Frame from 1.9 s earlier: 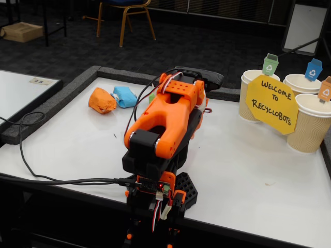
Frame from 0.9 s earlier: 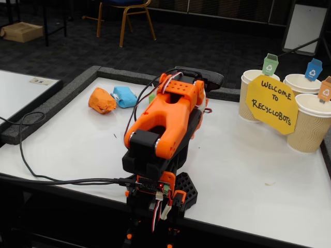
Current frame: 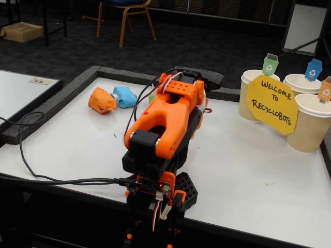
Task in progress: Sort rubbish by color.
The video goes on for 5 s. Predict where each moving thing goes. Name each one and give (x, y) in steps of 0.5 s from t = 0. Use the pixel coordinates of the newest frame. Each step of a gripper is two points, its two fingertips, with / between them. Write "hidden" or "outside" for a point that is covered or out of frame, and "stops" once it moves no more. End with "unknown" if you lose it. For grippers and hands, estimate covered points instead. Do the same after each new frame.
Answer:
gripper: (193, 135)/(193, 135) (193, 135)/(193, 135) (193, 135)/(193, 135) (193, 135)/(193, 135) (197, 133)/(197, 132) (208, 95)/(209, 91) (172, 70)/(172, 65) (137, 69)/(136, 64) (138, 68)/(137, 63) (159, 74)/(159, 69) (162, 79)/(162, 74)

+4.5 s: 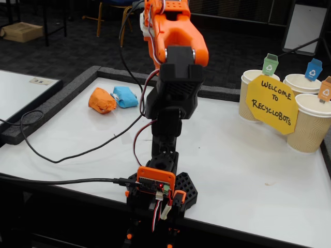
green crumpled paper ball: hidden hidden hidden (160, 98) (159, 97) (154, 95) (156, 95) (158, 97) (157, 97) (158, 97) (163, 96)
gripper: (159, 74)/(159, 69) (162, 79)/(162, 74) (166, 95)/(166, 89) (164, 108)/(164, 99) (161, 105)/(161, 98) (160, 100)/(160, 98) (171, 104)/(171, 99) (170, 107)/(171, 97) (153, 104)/(152, 96) (161, 104)/(161, 97) (162, 100)/(162, 98)

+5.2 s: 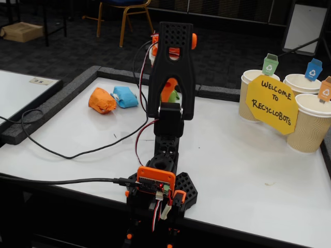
green crumpled paper ball: (165, 96) (176, 80) (187, 63) (199, 46) (213, 40) (227, 34) (241, 28) (262, 40) (270, 52) (269, 64) (268, 70)
gripper: (167, 102)/(167, 100) (179, 87)/(179, 85) (187, 63)/(187, 60) (194, 52)/(194, 49) (211, 45)/(212, 42) (228, 38)/(229, 35) (239, 36)/(240, 32) (258, 39)/(259, 36) (277, 59)/(278, 57) (267, 69)/(268, 67) (270, 74)/(271, 72)

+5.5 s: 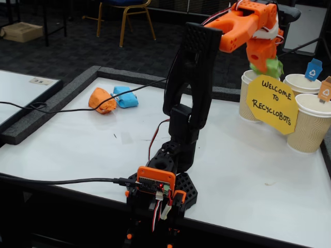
green crumpled paper ball: (267, 68) (262, 77) stops
gripper: (268, 69)/(271, 64) (267, 70)/(273, 61) (262, 54)/(262, 54) (245, 44)/(245, 44) (240, 54)/(240, 54) (237, 53)/(237, 53) (193, 51)/(193, 51) (145, 56)/(145, 56) (140, 56)/(140, 56) (134, 76)/(134, 76) (135, 97)/(135, 97)

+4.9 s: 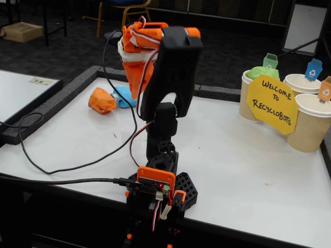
blue crumpled paper ball: (125, 97) (125, 97) (124, 97) (122, 93) (123, 85) (132, 65) (141, 44) (143, 32) (144, 32) hidden (245, 46)
gripper: (134, 98)/(134, 98) (133, 97)/(132, 92) (131, 103)/(127, 89) (129, 104)/(126, 95) (129, 97)/(128, 94) (140, 73)/(140, 71) (150, 52)/(150, 49) (151, 38)/(151, 35) (157, 42)/(157, 38) (197, 47)/(198, 44) (232, 55)/(234, 52)

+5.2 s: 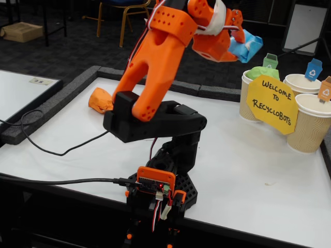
blue crumpled paper ball: (245, 46) (250, 35) (252, 21) (271, 36) (290, 51) (302, 66) (303, 81) hidden hidden hidden hidden
gripper: (240, 58)/(241, 55) (245, 48)/(247, 44) (248, 34)/(250, 31) (266, 45)/(268, 42) (290, 56)/(292, 54) (300, 63)/(301, 61) (303, 65)/(307, 60) (303, 66)/(309, 58) (282, 75)/(284, 73) (259, 43)/(260, 42) (244, 52)/(244, 52)

